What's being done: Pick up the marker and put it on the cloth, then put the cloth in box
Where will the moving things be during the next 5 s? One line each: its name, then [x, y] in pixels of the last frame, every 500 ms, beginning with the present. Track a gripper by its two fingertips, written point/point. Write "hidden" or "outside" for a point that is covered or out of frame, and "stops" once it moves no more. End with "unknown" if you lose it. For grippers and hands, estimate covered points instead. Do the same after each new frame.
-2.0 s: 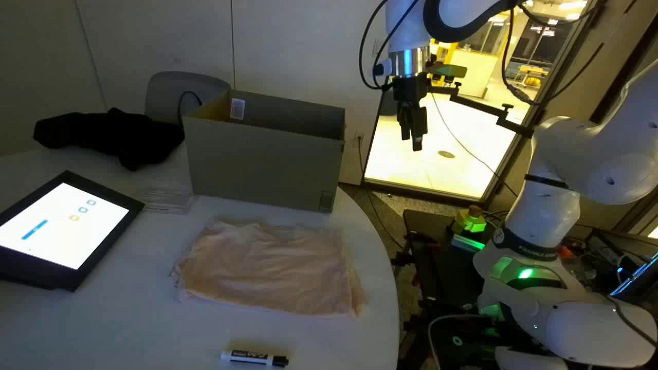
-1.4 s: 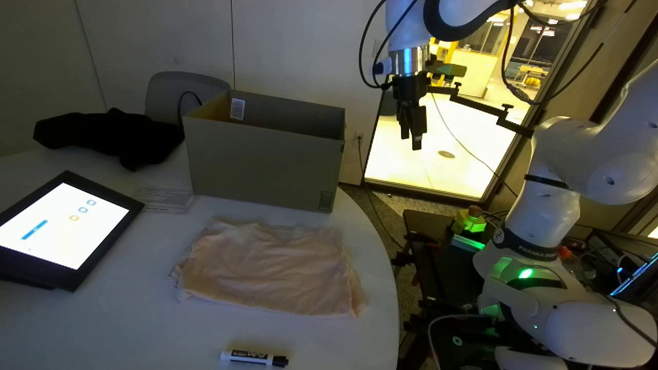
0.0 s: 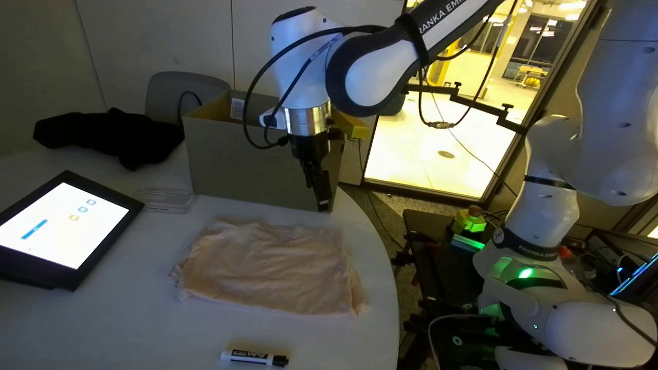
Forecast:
black and white marker: [255, 358] [255, 358] [255, 358] [255, 358] [255, 358] [255, 358] [255, 358] [253, 364] [258, 362] [260, 327] [262, 281]
gripper: [311, 186]/[323, 208] [289, 226]/[298, 255] [279, 279]/[291, 319] [257, 327]/outside [251, 341]/outside [252, 342]/outside [253, 342]/outside [250, 356]/outside [255, 360]/[255, 369] [258, 336]/[259, 343] [258, 277]/[259, 283]

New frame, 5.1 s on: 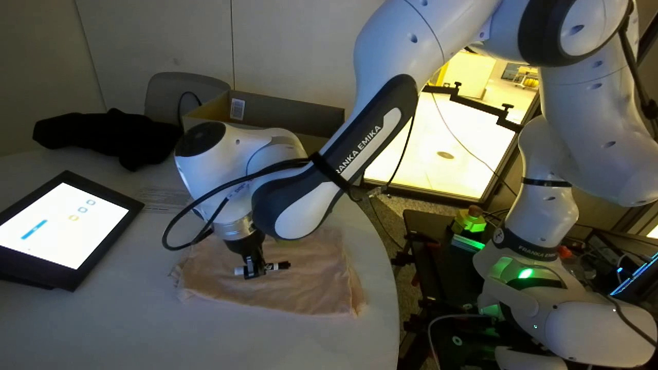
black and white marker: [262, 268] [269, 263] [276, 258] stops
gripper: [261, 266]/[261, 271] [270, 247]/[270, 252] [277, 250]/[277, 255] [278, 252]/[277, 257] [279, 247]/[274, 267] [289, 242]/[283, 273] [308, 238]/[301, 267] [319, 235]/[307, 252] [326, 233]/[313, 244] [327, 242]/[315, 255] [330, 246]/[320, 262]

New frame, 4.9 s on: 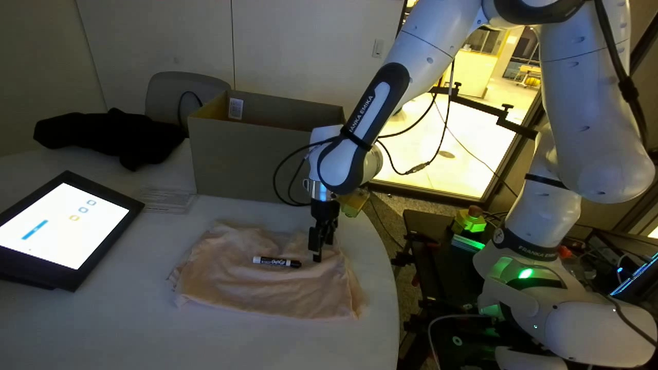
gripper: [329, 245]/[318, 261] [331, 252]/[323, 265] [327, 261]/[326, 264] [327, 256]/[325, 260] [321, 256]/[321, 259] [305, 271]/[306, 274] [304, 299]/[306, 304] [329, 289]/[350, 302] [337, 279]/[369, 290] [334, 289]/[369, 300] [327, 287]/[360, 300]

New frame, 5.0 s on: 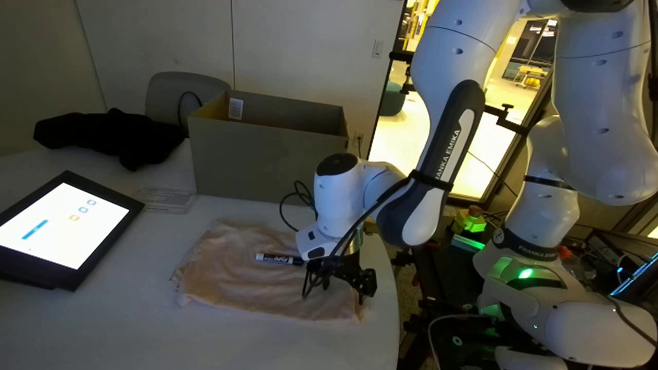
gripper: [327, 287]/[360, 300] [330, 287]/[348, 295] [337, 288]/[340, 290] [329, 273]/[333, 276] [311, 243]/[314, 247] [291, 226]/[292, 229] [276, 231]/[277, 249] [241, 235]/[234, 264] [222, 253]/[213, 283] [220, 239]/[209, 266] [224, 241]/[214, 265]

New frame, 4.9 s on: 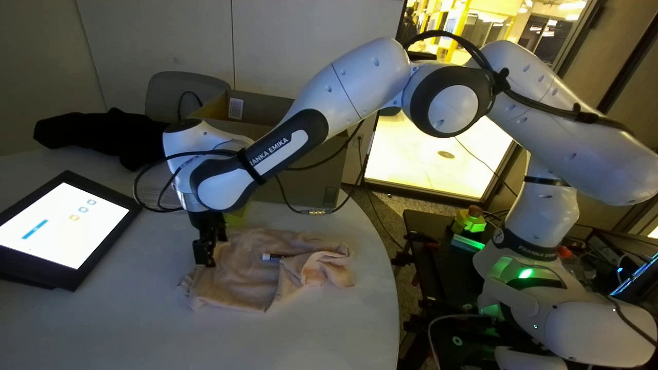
pale pink cloth: [263, 268] [268, 267] [277, 267] [291, 269] [306, 270] [312, 271] stops
gripper: [223, 240]/[213, 265] [230, 247]/[225, 263] [245, 255]/[244, 258] [262, 240]/[262, 243] [293, 242]/[295, 245] [317, 256]/[319, 258] [317, 258]/[325, 272] [319, 240]/[337, 262] [311, 244]/[328, 266] [305, 239]/[319, 262] [307, 250]/[322, 273]

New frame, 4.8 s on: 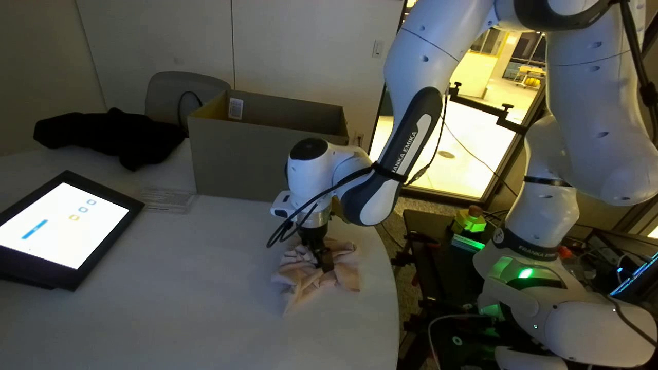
black and white marker: hidden hidden hidden [298, 223] [287, 194] [281, 140] [286, 88] [295, 58] hidden hidden hidden
pale pink cloth: [313, 271] [313, 271] [306, 260] [297, 241] [284, 210] [274, 154] [278, 99] [291, 72] [300, 106] hidden hidden
gripper: [306, 246]/[321, 269] [311, 256]/[322, 273] [312, 256]/[314, 259] [300, 228]/[302, 231] [290, 203]/[291, 207] [279, 150]/[278, 153] [289, 89]/[287, 90] [304, 67]/[300, 67] [308, 88]/[303, 89] [312, 105]/[291, 107] [308, 89]/[284, 95]

